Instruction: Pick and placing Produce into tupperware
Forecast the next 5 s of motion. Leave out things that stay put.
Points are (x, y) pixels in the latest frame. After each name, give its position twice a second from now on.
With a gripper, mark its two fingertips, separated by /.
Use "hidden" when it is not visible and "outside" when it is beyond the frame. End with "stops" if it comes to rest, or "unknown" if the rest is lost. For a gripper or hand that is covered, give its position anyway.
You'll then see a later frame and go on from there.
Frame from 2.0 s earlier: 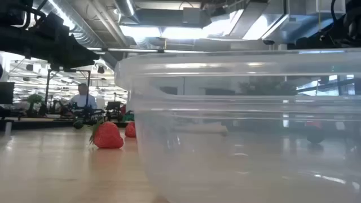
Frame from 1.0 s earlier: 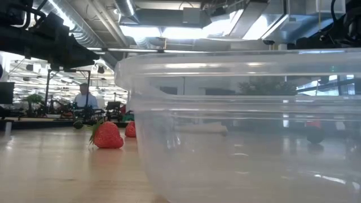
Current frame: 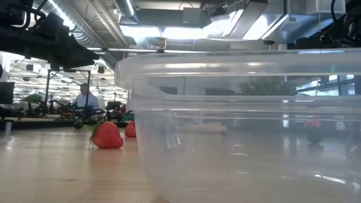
black cherry: (315, 135) (315, 135) (315, 135) (315, 135) (315, 135) (315, 135) (315, 135) (315, 135) (315, 135) (315, 135) (310, 127)
robot's right gripper: (278, 71)/(280, 72) (279, 70)/(280, 72) (279, 68)/(281, 71) (279, 67)/(281, 69) (277, 59)/(281, 66) (280, 35)/(281, 43) (286, 44)/(282, 52) (312, 91)/(298, 95) (318, 127)/(306, 126) (317, 142)/(306, 140) (314, 144)/(305, 141)

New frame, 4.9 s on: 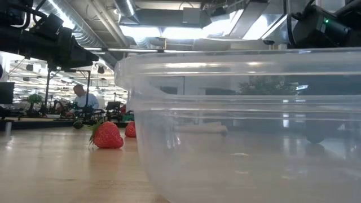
black cherry: (315, 135) (289, 92) (262, 49) hidden (286, 7) (311, 77) (342, 155) (356, 159) (355, 159) (351, 159) (348, 159)
robot's right gripper: (314, 142)/(304, 140) (311, 147)/(306, 146) (277, 101)/(272, 104) outside/(234, 8) outside/(279, 7) outside/(316, 125) outside/(312, 130) outside/(305, 11) outside outside outside

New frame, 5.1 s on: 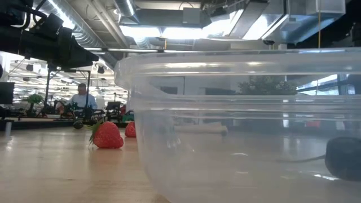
black cherry: (347, 159) (349, 159) (351, 159) (350, 159) (350, 159) (347, 160) (356, 163) hidden hidden hidden hidden
small pink-orange peach: hidden hidden (359, 12) (337, 49) (315, 86) (287, 129) (267, 149) (265, 150) stops
robot's right gripper: outside outside outside (316, 37)/(292, 48) (331, 114)/(304, 116) outside/(310, 117) outside/(298, 55) outside outside outside outside

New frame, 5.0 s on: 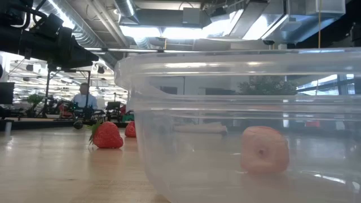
clear plastic container: (248, 126) (248, 126) (248, 126) (248, 126) (248, 126) (248, 126) (252, 128) (259, 131) stops
red cherry: hidden hidden hidden hidden hidden (352, 88) (353, 145) (343, 155) stops
robot's right gripper: outside outside outside outside outside/(345, 79) outside/(348, 125) outside/(309, 121) (224, 20)/(223, 30) (203, 39)/(202, 40) (207, 79)/(209, 79) (222, 114)/(220, 112)

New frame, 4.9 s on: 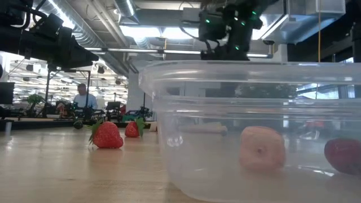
dark blueberry: (224, 132) (224, 132) (224, 132) (224, 132) (224, 132) (224, 132) (224, 132) (224, 132) (224, 132) (211, 87) hidden
robot's right gripper: (222, 107)/(221, 107) (229, 134)/(227, 130) (222, 131)/(221, 128) (221, 131)/(221, 128) (220, 131)/(221, 128) (220, 131)/(221, 128) (222, 139)/(222, 136) (221, 140)/(221, 138) (221, 139)/(221, 139) (201, 95)/(201, 96) (215, 24)/(214, 29)

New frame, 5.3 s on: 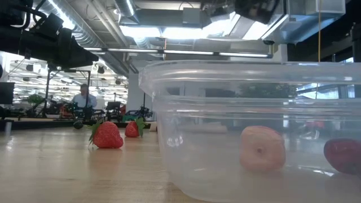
dark blueberry: hidden hidden (342, 95) (319, 93) (287, 93) (287, 96) (310, 142) (316, 156) stops
robot's right gripper: (245, 2)/(242, 11) (347, 91)/(339, 97) (360, 112)/(350, 117) (329, 74)/(298, 104) (324, 61)/(276, 101) (351, 57)/(286, 101) outside/(300, 111) outside/(244, 38) (226, 26)/(218, 40) (251, 62)/(249, 74) (252, 69)/(252, 81)

